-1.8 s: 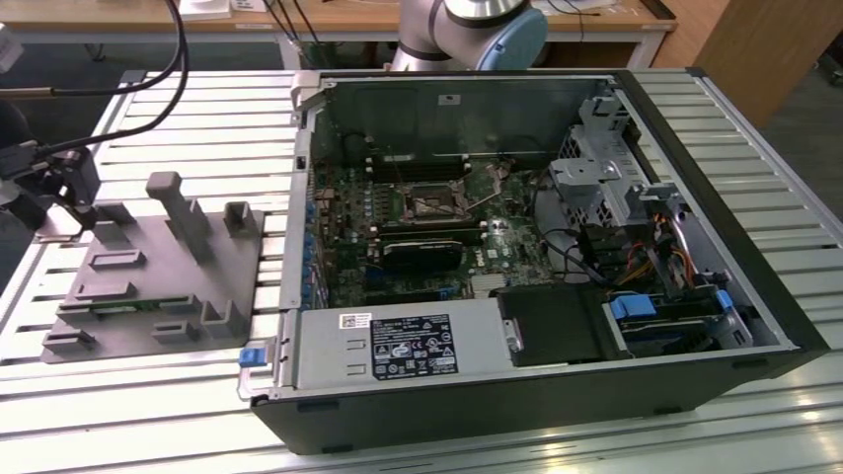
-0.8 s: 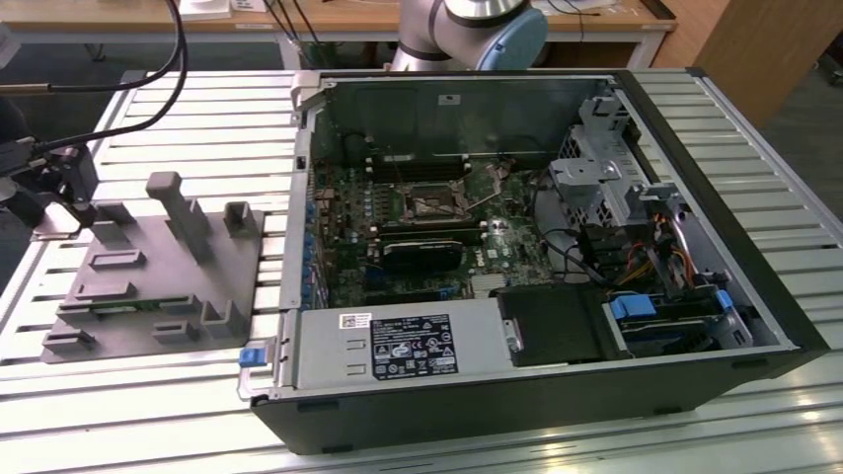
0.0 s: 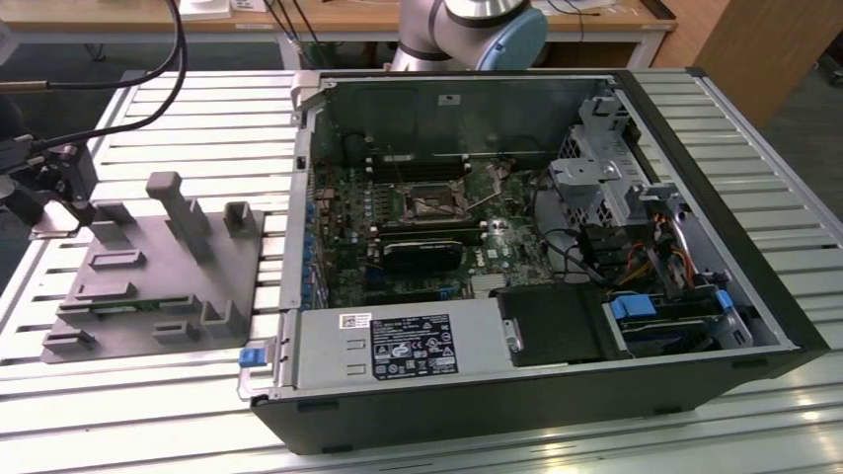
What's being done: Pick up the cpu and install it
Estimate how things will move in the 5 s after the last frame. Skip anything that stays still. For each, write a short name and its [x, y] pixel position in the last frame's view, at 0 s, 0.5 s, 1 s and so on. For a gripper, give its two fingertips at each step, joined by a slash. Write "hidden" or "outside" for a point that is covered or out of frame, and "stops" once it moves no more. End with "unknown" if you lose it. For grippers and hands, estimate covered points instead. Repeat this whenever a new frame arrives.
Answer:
silver CPU: [57, 219] [55, 217] [54, 216] [53, 215] [51, 213] [49, 211] [47, 209] [46, 206] [43, 204] stops
gripper: [91, 229]/[47, 230] [91, 228]/[46, 229] [90, 226]/[45, 227] [89, 225]/[44, 226] [88, 223]/[43, 224] [86, 222]/[41, 223] [85, 220]/[39, 221] [82, 217]/[37, 218] [81, 215]/[35, 216] stops

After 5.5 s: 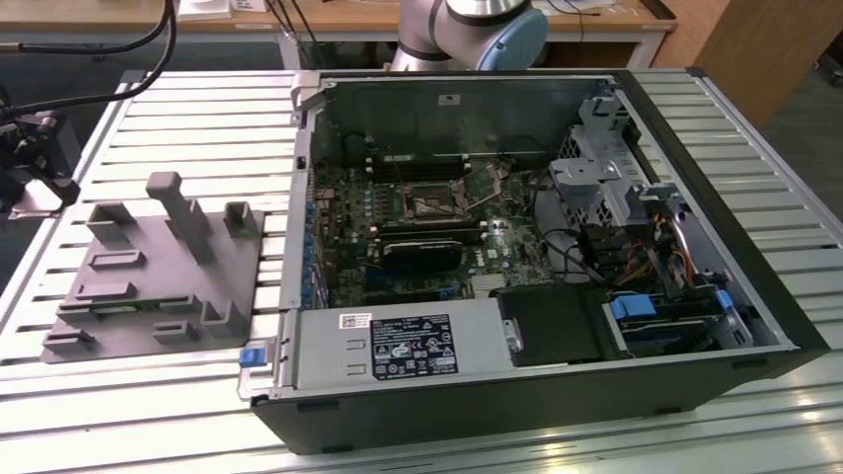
silver CPU: [37, 198] [32, 193] [27, 188] [24, 185] [21, 180] [17, 177] [14, 173] [11, 169] [9, 166] stops
gripper: [75, 208]/[28, 209] [71, 204]/[24, 205] [67, 199]/[19, 200] [64, 196]/[15, 197] [61, 193]/[12, 193] [58, 189]/[8, 190] [55, 186]/[5, 186] [52, 182]/[1, 183] [49, 179]/outside stops

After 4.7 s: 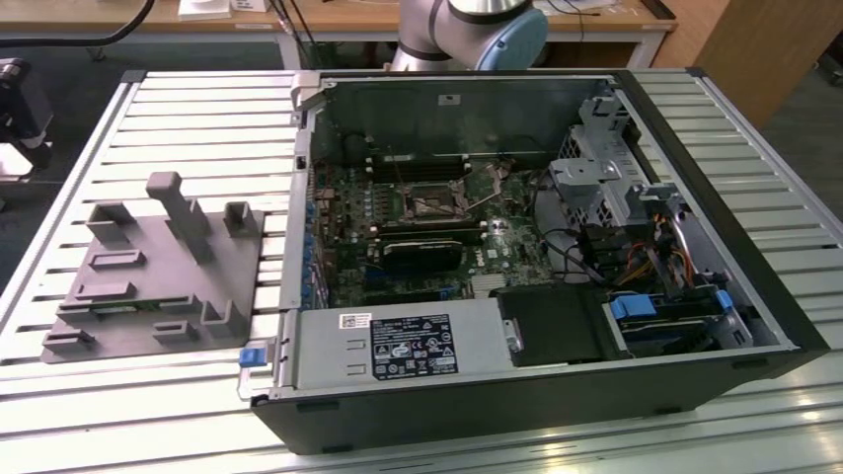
silver CPU: [7, 162] [10, 159] [13, 156] [16, 153] [24, 151] [34, 150] [45, 149] [52, 146] [54, 140] [60, 134] [71, 130]
gripper: [48, 176]/outside [56, 175]/[5, 175] [58, 173]/[7, 173] [57, 166]/[4, 166] [65, 164]/[13, 165] [77, 163]/[24, 163] [89, 162]/[37, 162] [98, 159]/[46, 160] [96, 152]/[43, 152] [101, 147]/[48, 147] [112, 144]/[59, 144]

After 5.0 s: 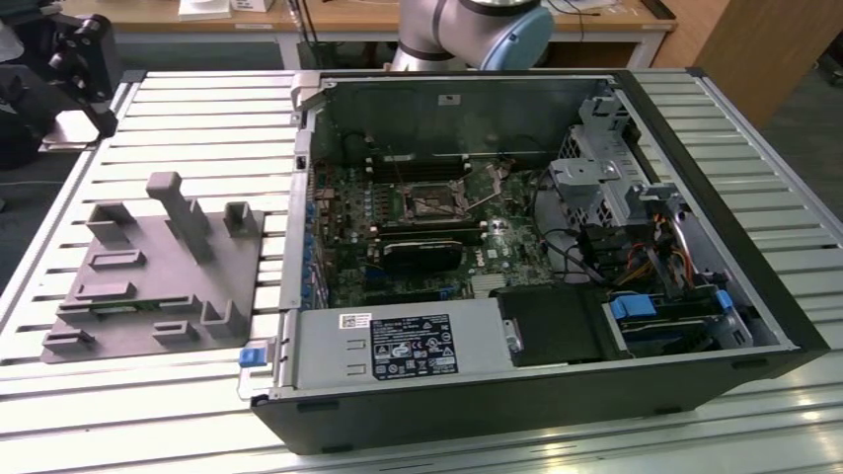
silver CPU: [71, 130] [82, 127] [93, 125] [101, 123] [111, 121] [120, 120] [128, 119] [138, 117] [147, 115] [157, 115] [168, 114]
gripper: [112, 144]/[59, 144] [121, 140]/[69, 141] [131, 138]/[78, 138] [140, 136]/[88, 137] [149, 135]/[97, 135] [157, 134]/[105, 134] [164, 133]/[112, 133] [172, 132]/[121, 132] [183, 131]/[131, 131] [192, 130]/[141, 130] [203, 130]/[152, 130]

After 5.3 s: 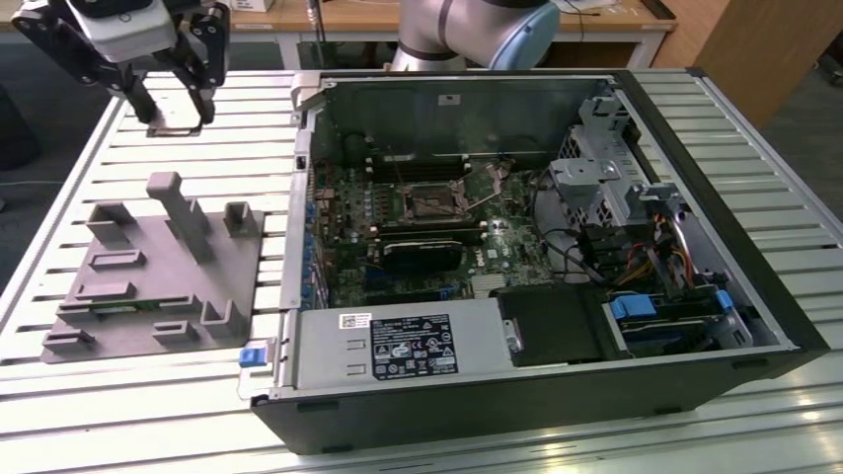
silver CPU: [175, 113] [185, 112] [195, 111] [205, 110] [216, 109] [228, 108] [240, 108] [253, 107] [267, 107] [281, 106] [295, 106]
gripper: [210, 129]/[159, 129] [215, 128]/[164, 128] [221, 125]/[170, 125] [235, 124]/[184, 124] [249, 123]/[199, 123] [261, 123]/[210, 123] [272, 123]/[222, 122] [284, 122]/[235, 122] [298, 122]/[249, 121] [311, 121]/[262, 121] [325, 121]/[276, 121]

